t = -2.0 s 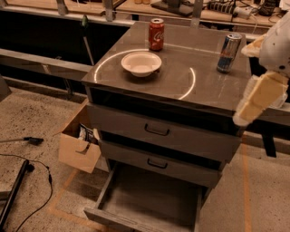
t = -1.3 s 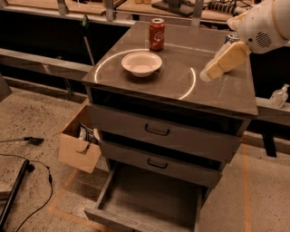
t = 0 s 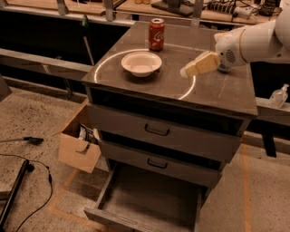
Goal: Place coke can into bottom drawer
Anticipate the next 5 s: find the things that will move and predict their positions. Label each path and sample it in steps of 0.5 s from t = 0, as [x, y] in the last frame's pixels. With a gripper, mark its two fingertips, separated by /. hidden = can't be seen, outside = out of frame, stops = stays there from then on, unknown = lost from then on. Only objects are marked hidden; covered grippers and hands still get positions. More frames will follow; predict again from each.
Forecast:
robot gripper: [183, 73]/[216, 37] [175, 67]/[208, 36] [168, 61]/[201, 35] [161, 55]/[193, 34] [156, 50]/[187, 33] [150, 46]/[180, 32] [147, 44]/[176, 31] [144, 43]/[172, 31] [141, 43]/[169, 31] [145, 40]/[167, 31] [153, 35]/[162, 31]

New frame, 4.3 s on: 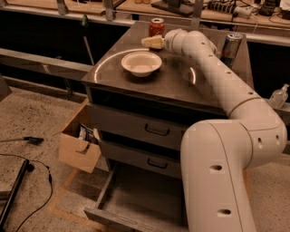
red coke can: [156, 35] [157, 34] [154, 32] [156, 22] [168, 8] [175, 4] [183, 0] hidden hidden hidden [190, 2]
robot gripper: [142, 42]/[169, 31] [150, 37]/[164, 31] [150, 33]/[159, 29] [152, 23]/[161, 19] [163, 7]/[173, 5] outside outside outside outside outside outside

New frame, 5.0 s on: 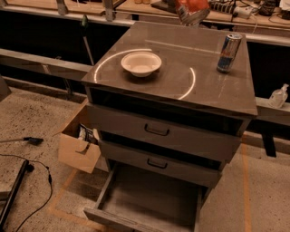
red coke can: [190, 2] [186, 7] [179, 27] [172, 64] [169, 98] [164, 127] [161, 131] [150, 148] [139, 166] [140, 176] [142, 185]
robot gripper: outside [182, 0]/[188, 0] [176, 18]/[183, 17] [169, 57]/[176, 54] [165, 92]/[172, 87] [160, 121]/[167, 116] [157, 126]/[164, 120] [146, 143]/[153, 138] [135, 161]/[142, 156] [135, 171]/[142, 166] [138, 180]/[145, 175]

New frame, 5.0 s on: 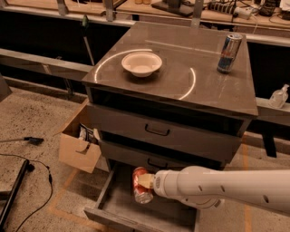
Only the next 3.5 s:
red coke can: [142, 185] [144, 191] [144, 197] [145, 199] [147, 198] [150, 197] [152, 199] [152, 199]
robot gripper: [138, 180]/[145, 175] [140, 186]/[147, 182] [140, 191]/[148, 187] [141, 193]/[149, 190] [142, 193]/[151, 190] [145, 194]/[154, 191] [147, 195]/[157, 193] [147, 195]/[157, 193]

